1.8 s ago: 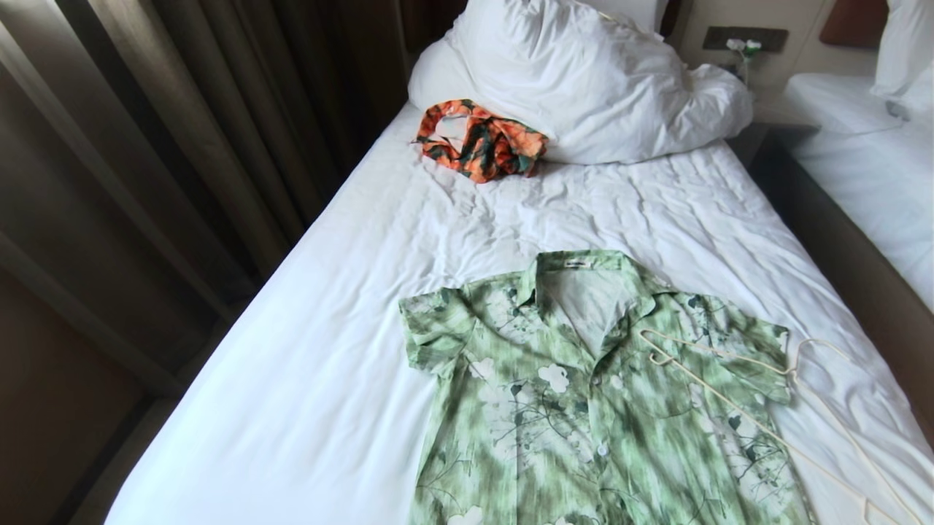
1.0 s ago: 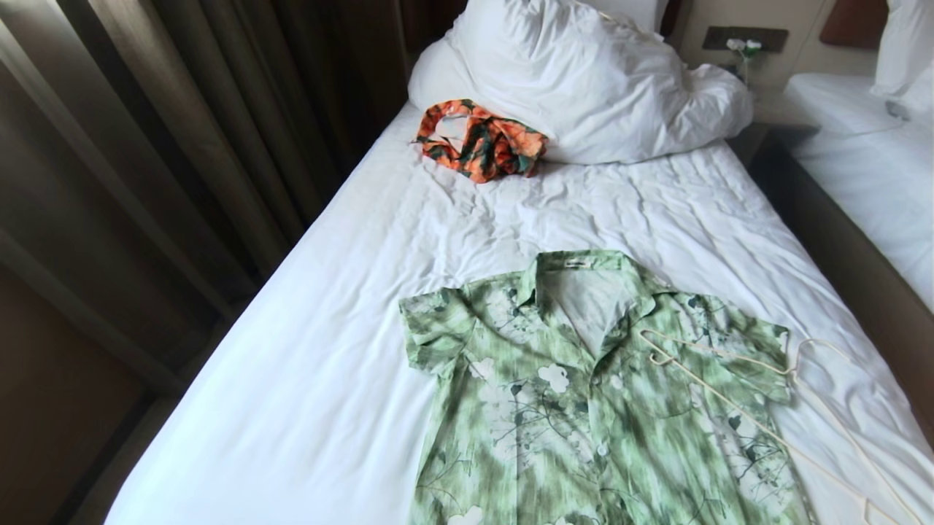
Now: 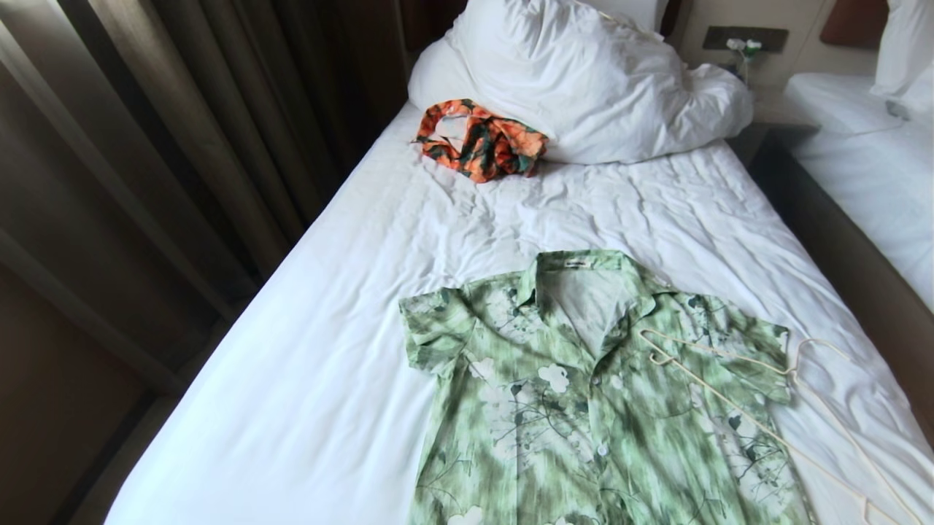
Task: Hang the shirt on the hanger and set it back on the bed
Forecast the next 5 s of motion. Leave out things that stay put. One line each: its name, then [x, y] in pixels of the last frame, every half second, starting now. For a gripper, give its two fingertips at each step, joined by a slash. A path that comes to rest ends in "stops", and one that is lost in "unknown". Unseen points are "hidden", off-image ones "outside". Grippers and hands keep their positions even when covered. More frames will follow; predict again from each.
robot's right gripper: outside [899, 418]/[900, 419] [908, 425]/[909, 425] [927, 438]/outside [889, 425]/[919, 442] [862, 429]/[887, 449] [841, 432]/[858, 451] [816, 425]/[826, 442] [800, 427]/[810, 438] [793, 430]/[802, 437] [812, 429]/[813, 429]

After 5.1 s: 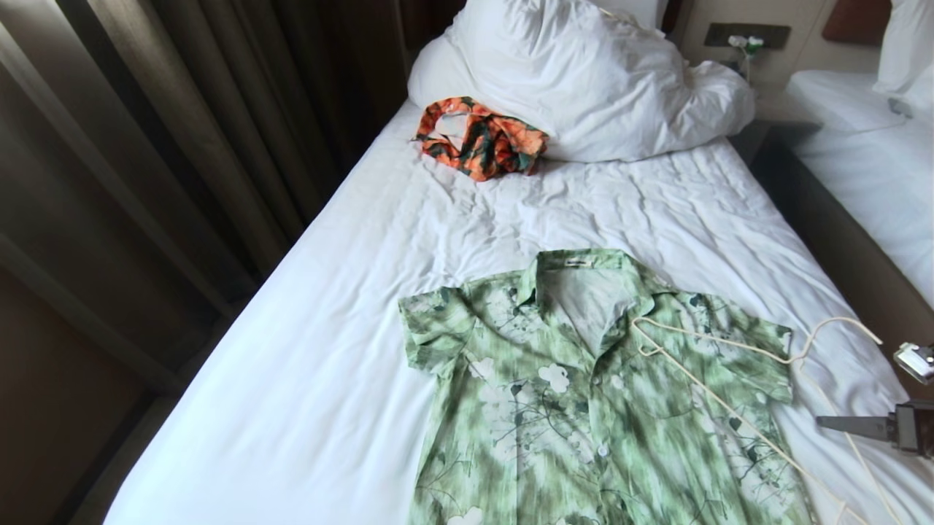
cream wire hanger: [781, 407] [803, 378] [826, 349] [787, 328] [722, 331] [722, 315] [760, 306] [784, 299] [791, 286] [796, 282] [801, 285]
robot's left gripper: outside outside outside outside outside outside outside [172, 490]/[173, 491] [328, 395]/[328, 396] [443, 335]/[443, 335] [490, 307]/[521, 318]
robot's right gripper: [820, 425]/[820, 425] [846, 405]/[846, 405] [881, 367]/[881, 367] [849, 345]/[849, 344] [771, 344]/[771, 343] [768, 325]/[768, 324] [822, 316]/[821, 315] [843, 312]/[842, 312] [848, 300]/[848, 299] [855, 289]/[854, 288] [857, 292]/[857, 292]

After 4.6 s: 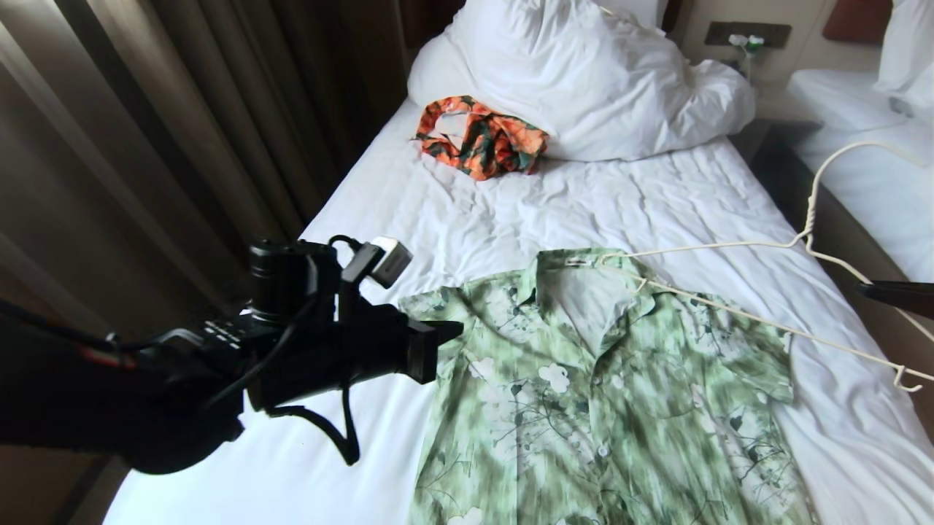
cream wire hanger: [797, 281] [802, 285] [807, 289] [806, 293] [803, 298] [803, 299] [803, 299] [780, 299] [730, 308] [700, 311] [673, 317]
robot's left gripper: [458, 330]/[459, 330] [495, 303]/[531, 314] [523, 294]/[573, 309] [512, 300]/[563, 317] [515, 292]/[566, 307] [528, 286]/[563, 296] [547, 289]/[548, 289] [539, 293]/[540, 293] [549, 278]/[550, 278] [571, 278]/[572, 278] [589, 285]/[590, 286]
robot's right gripper: [855, 289]/[855, 289] [858, 293]/[857, 293] [861, 294]/[861, 293] [859, 297]/[859, 297] [856, 301]/[856, 301] [855, 302]/[855, 302] [856, 302]/[856, 302] [833, 303]/[833, 302] [782, 313]/[782, 313] [753, 313]/[753, 312] [728, 316]/[727, 315]

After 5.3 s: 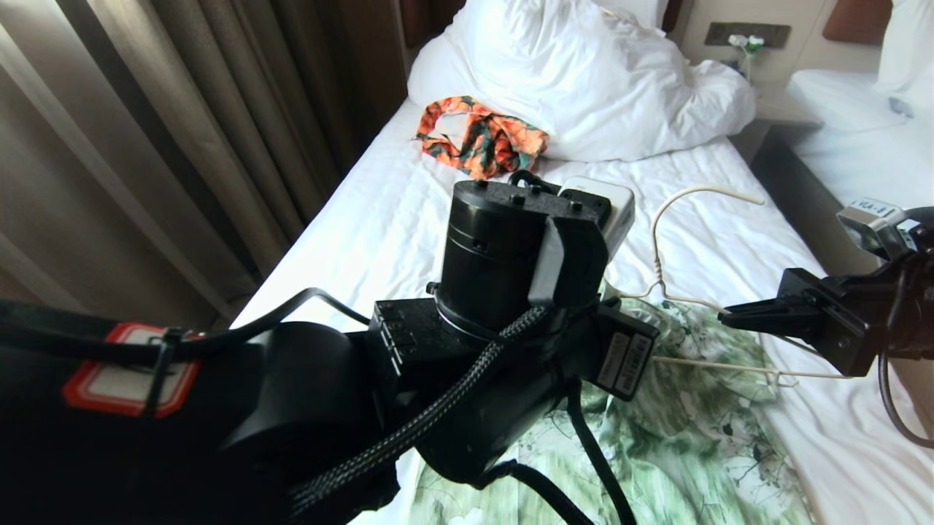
green floral shirt: [607, 411] [609, 417] [610, 422] [613, 427] stops
cream wire hanger: [663, 321] [641, 348] [631, 360] [626, 368] stops
robot's left gripper: [610, 302]/[612, 303] [643, 307]/[644, 307] [658, 350]/[660, 351] [691, 388]/[692, 389] [725, 406]/[726, 407] [718, 400]/[745, 419] [659, 407]/[729, 461] [627, 430]/[647, 445] [588, 384]/[599, 391] [576, 348]/[626, 387] [583, 333]/[646, 379]
robot's right gripper: [720, 319]/[719, 318] [706, 344]/[705, 344] [687, 364]/[687, 363] [679, 365]/[679, 364] stops

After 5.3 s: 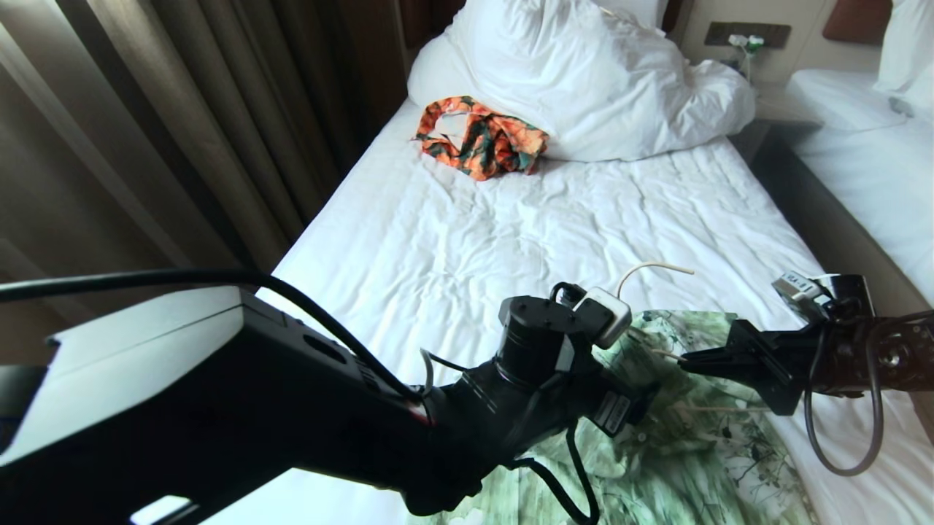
green floral shirt: [611, 430] [614, 432] [625, 437] [628, 437] [629, 438] [630, 440] [629, 441] [633, 447] [648, 463] stops
cream wire hanger: [622, 367] [615, 372] [613, 388] [614, 391] [616, 391] [620, 391] [617, 389] [621, 401] [648, 453] [671, 495] [681, 505]
robot's left gripper: [590, 340]/[655, 388] [601, 354]/[652, 393] [628, 377]/[633, 380] [630, 370]/[635, 374] [628, 376]/[632, 380] [637, 373]/[643, 377] [642, 377]/[648, 381] [641, 376]/[647, 380] [671, 442]/[678, 447] [684, 493]/[690, 500] [688, 510]/[694, 517]
robot's right gripper: [680, 365]/[679, 365] [680, 363]/[679, 362] [679, 362]/[679, 362] [685, 372]/[674, 350] [717, 373]/[690, 331] [724, 327]/[712, 313] [745, 231]/[745, 231] [718, 210]/[718, 210] [669, 246]/[669, 246] [633, 300]/[634, 301] [652, 366]/[653, 365]

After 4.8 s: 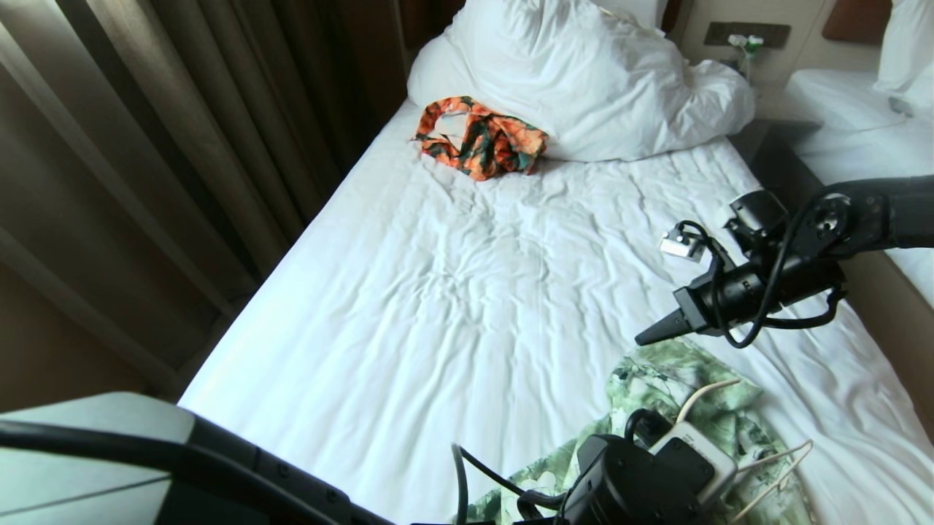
robot's right gripper: [642, 343]/[642, 343] [656, 380]/[657, 379] [658, 399]/[661, 397] [654, 404]/[670, 394] [643, 419]/[663, 404] [635, 429]/[656, 410] [641, 442]/[661, 419] [654, 450]/[675, 425] [657, 451]/[679, 423] [639, 427]/[660, 408] [650, 443]/[670, 421]

